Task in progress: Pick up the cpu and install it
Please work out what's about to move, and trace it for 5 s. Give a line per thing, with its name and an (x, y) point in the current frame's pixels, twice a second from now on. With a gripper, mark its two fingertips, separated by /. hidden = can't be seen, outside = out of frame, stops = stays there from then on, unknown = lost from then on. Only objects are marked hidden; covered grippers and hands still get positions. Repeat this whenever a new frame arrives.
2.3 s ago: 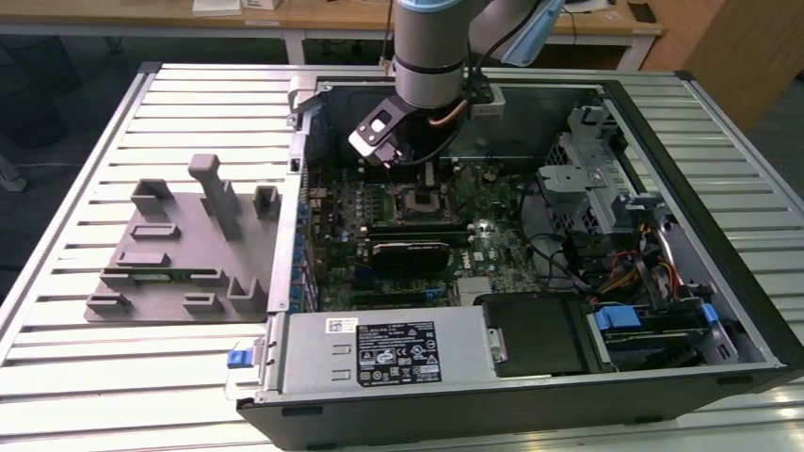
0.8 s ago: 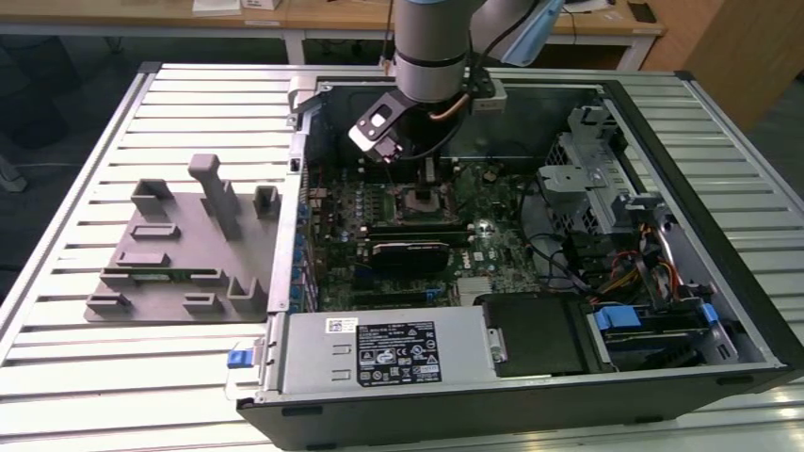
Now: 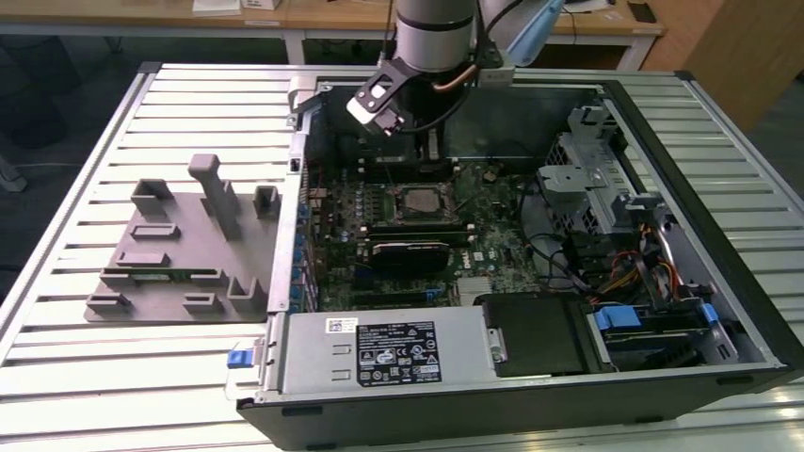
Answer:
gripper: (423, 186)/(423, 185) (424, 179)/(424, 178) (424, 178)/(424, 177) (424, 178)/(424, 178) (424, 178)/(424, 178) (425, 178)/(425, 178) (431, 178)/(431, 178) (437, 178)/(437, 178) stops

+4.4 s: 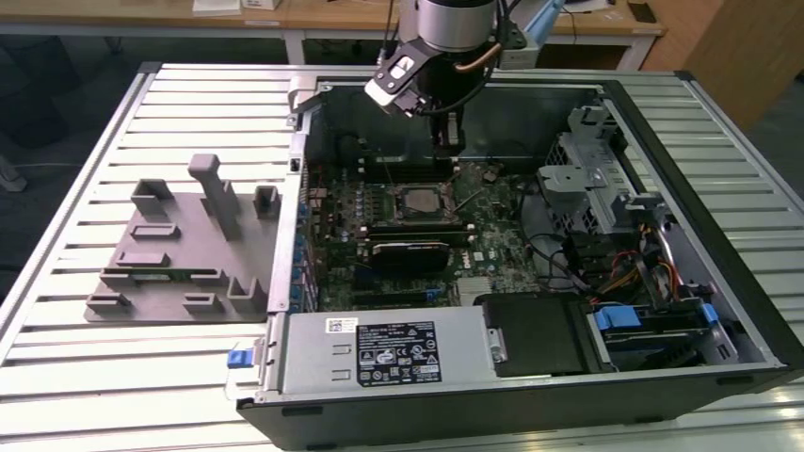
gripper: (438, 174)/(438, 174) (439, 174)/(439, 174) (442, 174)/(442, 174) (445, 174)/(445, 174) (448, 174)/(448, 174) (450, 174)/(450, 174) (453, 174)/(453, 174) (458, 174)/(458, 173) (466, 174)/(466, 173) (473, 174)/(473, 173) (481, 174)/(481, 173)

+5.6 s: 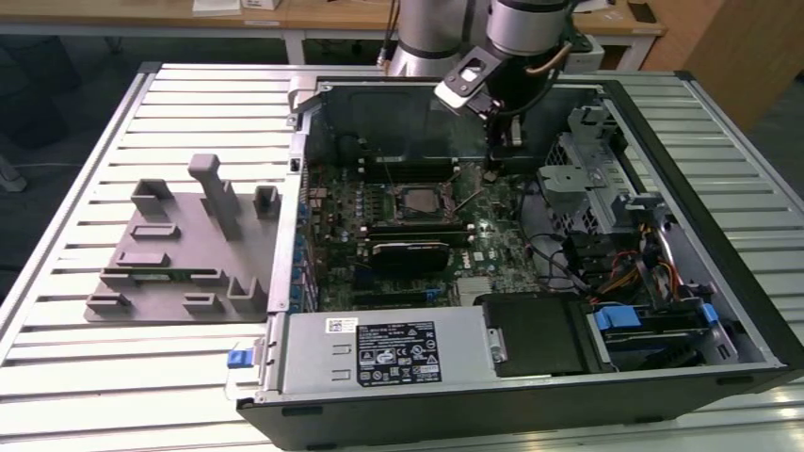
thin metal socket lever: (469, 200) (469, 200) (469, 200) (469, 200) (467, 200) (463, 197) (455, 194) (446, 192) (436, 206) (430, 215) (430, 215)
gripper: (488, 175)/(488, 174) (488, 179)/(488, 179) (487, 183)/(487, 183) (487, 183)/(487, 183) (483, 183)/(483, 183) (476, 184)/(476, 183) (465, 183)/(464, 183) (454, 183)/(454, 183) (453, 183)/(453, 183) (446, 184)/(446, 184) (435, 187)/(435, 186)

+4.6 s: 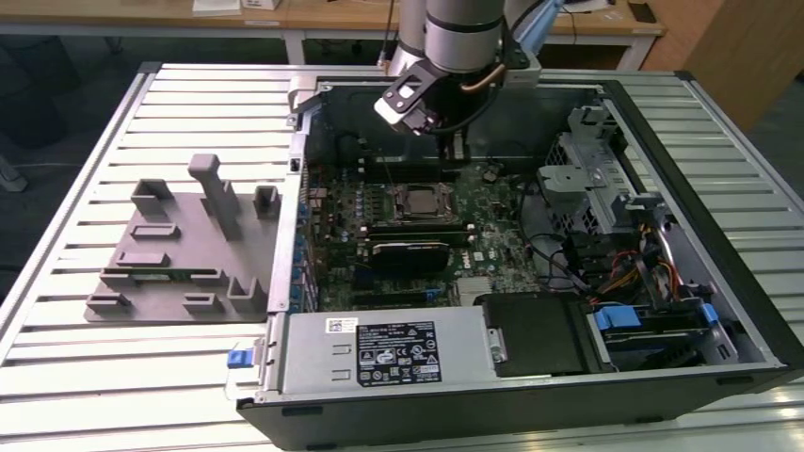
gripper: (444, 184)/(444, 184) (434, 187)/(434, 187) (429, 191)/(429, 191) (425, 195)/(425, 195) stops

